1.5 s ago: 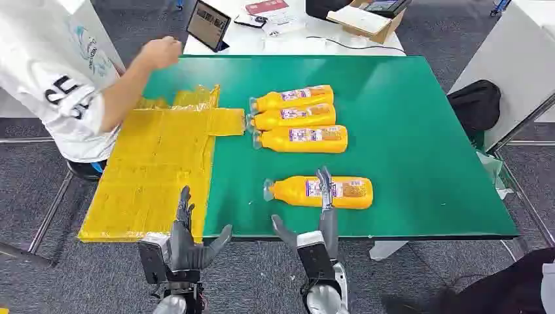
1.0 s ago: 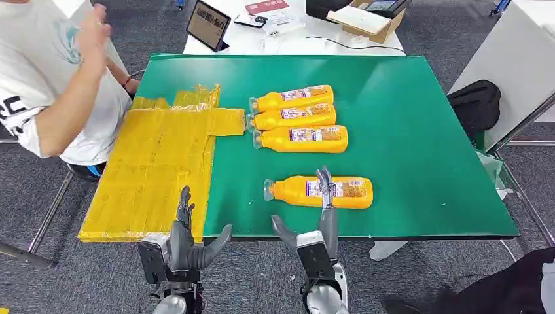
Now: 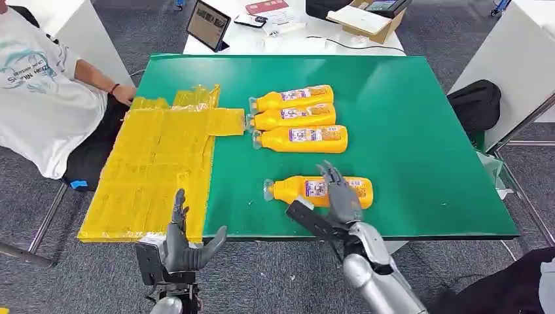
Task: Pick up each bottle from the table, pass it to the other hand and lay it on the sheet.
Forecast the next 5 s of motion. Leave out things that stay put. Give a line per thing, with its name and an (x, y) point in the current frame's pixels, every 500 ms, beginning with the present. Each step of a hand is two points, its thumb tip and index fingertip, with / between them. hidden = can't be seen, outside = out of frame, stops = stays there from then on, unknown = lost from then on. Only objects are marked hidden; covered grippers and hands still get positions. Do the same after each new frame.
orange detergent bottle: (321, 192) (320, 190) (320, 188) (319, 186) (316, 177) (304, 170) (274, 178) (241, 200) (215, 217) (203, 224) (201, 221)
left robot hand: (224, 227)/(181, 190) (226, 229)/(184, 191) (228, 230)/(188, 193) (231, 232)/(191, 194) (235, 232)/(196, 194) (244, 232)/(210, 192) (251, 232)/(223, 190) (244, 231)/(218, 190) (235, 231)/(214, 188) (229, 229)/(211, 195) (230, 223)/(212, 198)
right robot hand: (299, 201)/(319, 166) (313, 202)/(329, 165) (326, 203)/(339, 165) (340, 204)/(349, 164) (337, 203)/(343, 167) (321, 202)/(331, 166) (287, 213)/(305, 171) (261, 234)/(273, 191) (241, 249)/(248, 205) (230, 256)/(234, 211) (227, 258)/(232, 207)
human hand (bare wrist) on the left: outside outside outside (114, 136)/(118, 144) (112, 145)/(115, 152) (110, 151)/(113, 157) (106, 154)/(110, 159) (103, 157)/(108, 161) stops

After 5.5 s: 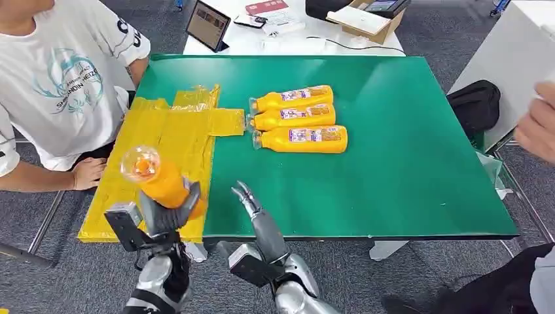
orange detergent bottle: (167, 184) (154, 151) (159, 165) (163, 172) (167, 175) (177, 179) (176, 177) (174, 174) (154, 114) (166, 100) (163, 98)
orange detergent bottle: (302, 139) (302, 139) (307, 140) (317, 178) (317, 194) (317, 194) (317, 194) (317, 194) (317, 194) (315, 189) (315, 180)
white handheld device: hidden (481, 82) (461, 93) (458, 100) (475, 99) (486, 73) hidden hidden hidden hidden hidden
left robot hand: (197, 184)/(179, 176) (170, 162)/(156, 131) (173, 176)/(162, 148) (178, 184)/(166, 155) (189, 184)/(172, 148) (198, 165)/(177, 142) (182, 163)/(140, 140) (165, 161)/(103, 138) (198, 181)/(140, 154) (227, 199)/(178, 166) (232, 200)/(184, 167)
right robot hand: (222, 245)/(234, 188) (254, 215)/(254, 160) (258, 213)/(258, 157) (258, 214)/(257, 160) (259, 213)/(262, 160) (271, 207)/(276, 157) (275, 208)/(283, 164) (280, 210)/(290, 171) (304, 201)/(314, 167) (330, 204)/(336, 165) (339, 204)/(348, 164)
human hand (bare wrist) on the left: (103, 160)/(108, 163) (121, 50)/(132, 69) (278, 121)/(280, 142) (305, 169)/(316, 182) (263, 146)/(275, 169) (110, 73)/(116, 69) (122, 108)/(129, 110) (134, 144)/(142, 150) (121, 102)/(128, 108) (134, 88)/(151, 93) (128, 82)/(135, 88)
human hand on the right: (552, 85)/(536, 88) (494, 54)/(466, 61) (466, 67)/(443, 75) (464, 76)/(436, 88) (495, 73)/(453, 84) (513, 47)/(466, 52) outside outside outside outside outside

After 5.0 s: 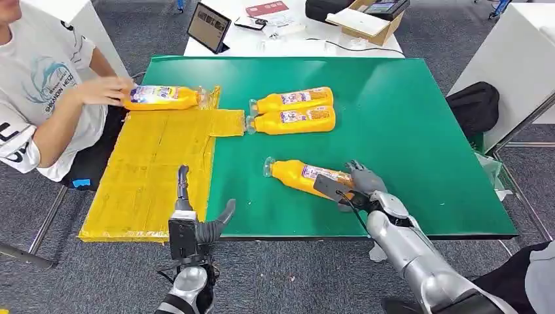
orange detergent bottle: (315, 180) (315, 170) (288, 179) (255, 192) (225, 206) (213, 210) (200, 202) (169, 158) (153, 142) (157, 168) (164, 178)
orange detergent bottle: (293, 120) (293, 120) (293, 120) (293, 120) (293, 120) (293, 120) (293, 120) (293, 120) (296, 137) (302, 180) (306, 198)
white handheld device: hidden hidden hidden hidden hidden hidden hidden hidden (462, 85) (451, 104) (457, 102)
left robot hand: (232, 200)/(184, 167) (229, 199)/(180, 167) (232, 204)/(195, 169) (238, 210)/(215, 172) (242, 213)/(231, 173) (236, 213)/(221, 180) (218, 202)/(205, 180) (187, 169)/(158, 143) (168, 158)/(138, 130) (169, 181)/(158, 151) (181, 189)/(175, 156)
right robot hand: (339, 204)/(348, 164) (335, 202)/(343, 166) (311, 214)/(317, 175) (281, 229)/(286, 186) (251, 243)/(258, 197) (241, 248)/(247, 202) (237, 244)/(241, 196) (244, 226)/(245, 177) (251, 214)/(249, 165) (260, 211)/(251, 164) (265, 208)/(254, 165)
human hand (bare wrist) on the left: (128, 82)/(135, 88) (28, 37)/(25, 29) (41, 65)/(39, 60) (83, 111)/(84, 113) (117, 147)/(121, 154) (117, 144)/(122, 151) (119, 141)/(123, 147) outside outside (108, 159)/(110, 167) (109, 162)/(110, 171)
human hand (red bracelet) on the left: outside outside outside outside outside outside outside outside (212, 115)/(232, 111) (236, 177)/(258, 177) (235, 167)/(253, 169)
human hand on the right: outside outside outside outside outside outside outside outside (477, 59)/(447, 64) (461, 80)/(434, 86) (471, 80)/(441, 85)

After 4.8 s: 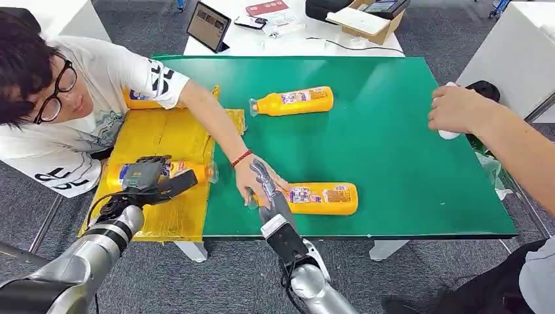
orange detergent bottle: (160, 176) (170, 180) (172, 181) (173, 181) (173, 181) (173, 181) (173, 181) (173, 181) (173, 174) (161, 151) (150, 127)
orange detergent bottle: (306, 198) (306, 198) (306, 198) (306, 198) (306, 198) (310, 185) (312, 170) (308, 168) (292, 154) (262, 174) (232, 194)
white handheld device: (449, 111) (469, 89) hidden hidden hidden hidden hidden hidden hidden hidden hidden
left robot hand: (172, 191)/(167, 157) (195, 186)/(186, 153) (190, 163)/(157, 129) (180, 167)/(124, 135) (187, 172)/(128, 140) (208, 180)/(154, 144) (222, 182)/(172, 147) (222, 183)/(170, 147) (245, 193)/(206, 160) (247, 200)/(214, 167) (248, 207)/(221, 173)
right robot hand: (263, 209)/(251, 165) (268, 206)/(257, 165) (245, 222)/(249, 172) (269, 211)/(278, 163) (297, 198)/(306, 160) (321, 204)/(325, 163) (335, 203)/(338, 165) (328, 202)/(334, 169) (309, 196)/(322, 155) (283, 216)/(292, 172) (257, 235)/(262, 189)
human hand (bare wrist) on the left: (108, 159)/(110, 167) (109, 167)/(111, 176) (102, 180)/(105, 189) (103, 183)/(106, 192) (109, 167)/(113, 176) (115, 153)/(119, 161) (116, 147)/(121, 156) (115, 144)/(121, 152) (113, 160)/(116, 169) (114, 154)/(118, 162) (116, 147)/(120, 155)
human hand (red bracelet) on the left: (247, 204)/(268, 206) (217, 111)/(230, 114) (118, 93)/(128, 95) (76, 104)/(86, 103) (75, 96)/(85, 95) (88, 94)/(97, 93) (85, 98)/(95, 95) (108, 162)/(134, 167) (134, 170)/(151, 167) (126, 152)/(140, 148) (118, 135)/(130, 129)
human hand on the right: (458, 88)/(433, 94) (491, 68)/(453, 73) (542, 68)/(528, 65) outside outside outside outside outside outside outside outside

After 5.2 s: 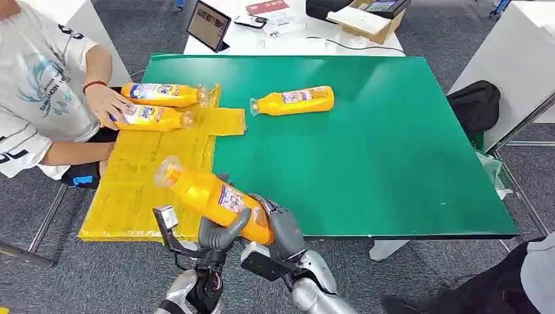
orange detergent bottle: (220, 202) (217, 211) (220, 211) (183, 191) (146, 171) (129, 163) (141, 173) (154, 183) stops
orange detergent bottle: (293, 101) (293, 101) (293, 101) (293, 101) (293, 101) (293, 101) (293, 101) (293, 101) (293, 101) (295, 104) (302, 135)
white handheld device: hidden hidden hidden hidden hidden (450, 92) (465, 73) (480, 55) hidden hidden hidden
left robot hand: (248, 210)/(224, 175) (224, 199)/(212, 174) (232, 200)/(214, 176) (200, 188)/(189, 159) (168, 176)/(164, 143) (158, 170)/(156, 135) (179, 175)/(173, 141) (201, 180)/(190, 147) (154, 138)/(103, 119) (177, 171)/(118, 149) (202, 202)/(145, 173)
right robot hand: (246, 243)/(250, 195) (244, 247)/(249, 201) (245, 248)/(251, 195) (253, 233)/(255, 180) (262, 217)/(260, 165) (267, 209)/(262, 157) (267, 211)/(262, 161) (266, 213)/(261, 164) (270, 210)/(273, 163) (281, 202)/(310, 155) (284, 201)/(328, 155)
human hand (bare wrist) on the left: (116, 145)/(121, 153) (115, 147)/(120, 155) (114, 148)/(119, 156) (114, 149)/(118, 156) (113, 149)/(117, 157) (113, 149)/(117, 157) (114, 149)/(119, 156) (115, 148)/(120, 156) (114, 140)/(121, 147) (112, 170)/(116, 182) (115, 175)/(122, 186)
human hand (red bracelet) on the left: (114, 128)/(126, 121) (91, 93)/(110, 91) (145, 67)/(162, 53) (144, 68)/(159, 54) (143, 69)/(156, 54) (142, 71)/(154, 57) (143, 74)/(152, 64) (144, 77)/(150, 70) (145, 71)/(152, 64) (172, 58)/(184, 56) (253, 145)/(271, 142)
human hand on the right: outside outside outside outside outside (467, 67)/(439, 75) (488, 51)/(451, 56) (510, 35)/(464, 37) (553, 66)/(538, 76) outside outside

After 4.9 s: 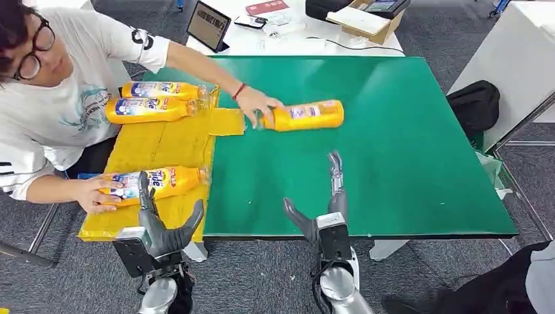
orange detergent bottle: (153, 185) (152, 186) (153, 176) (158, 133) stops
orange detergent bottle: (301, 116) (306, 192) (306, 192) (307, 190) (311, 183) (312, 173) (280, 173) (259, 185) (219, 213) (217, 218) (215, 218)
left robot hand: (200, 201)/(144, 173) (207, 206)/(153, 174) (215, 210)/(165, 177) (219, 212)/(170, 179) (227, 212)/(181, 179) (232, 212)/(186, 180) (245, 218)/(213, 179) (252, 222)/(224, 184) (243, 218)/(213, 175) (230, 214)/(217, 185) (233, 214)/(215, 185)
right robot hand: (285, 200)/(331, 155) (280, 205)/(313, 159) (284, 203)/(295, 172) (299, 201)/(306, 169) (318, 202)/(322, 169) (327, 200)/(332, 167) (299, 203)/(305, 163) (280, 220)/(284, 173) (236, 248)/(242, 203) (235, 252)/(241, 207) (232, 252)/(241, 198)
human hand (bare wrist) on the left: (115, 175)/(123, 186) (112, 176)/(120, 186) (112, 163)/(120, 174) (114, 117)/(126, 128) (114, 137)/(121, 145) (113, 149)/(116, 156) stops
human hand (red bracelet) on the left: (255, 127)/(272, 122) (230, 189)/(251, 192) (157, 133)/(174, 138) (121, 62)/(130, 60) (126, 80)/(134, 76) (127, 90)/(134, 86) (127, 89)/(135, 85) (127, 88)/(135, 85) (127, 88)/(135, 85) (127, 88)/(135, 85) (136, 84)/(144, 80)

